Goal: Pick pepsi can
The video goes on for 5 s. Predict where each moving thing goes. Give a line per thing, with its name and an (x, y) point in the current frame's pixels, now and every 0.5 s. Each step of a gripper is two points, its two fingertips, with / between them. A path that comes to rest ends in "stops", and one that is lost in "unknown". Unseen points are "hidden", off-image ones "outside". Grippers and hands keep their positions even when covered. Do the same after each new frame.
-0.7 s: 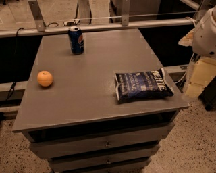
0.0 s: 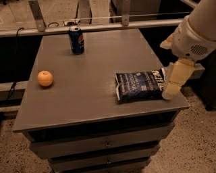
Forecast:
blue pepsi can: (76, 40) (76, 40) (76, 40) (76, 40) (76, 40) (76, 40) (76, 40) (76, 40) (76, 40) (74, 40) (75, 35)
robot gripper: (166, 97)/(161, 46) (128, 83)/(130, 41) (107, 72)/(115, 36) (96, 66)/(107, 33) (88, 64)/(100, 32) (80, 60)/(92, 32) (72, 56)/(85, 32) (66, 53)/(78, 32) (62, 49)/(74, 32) (65, 42)/(70, 35) (66, 36)/(71, 30)

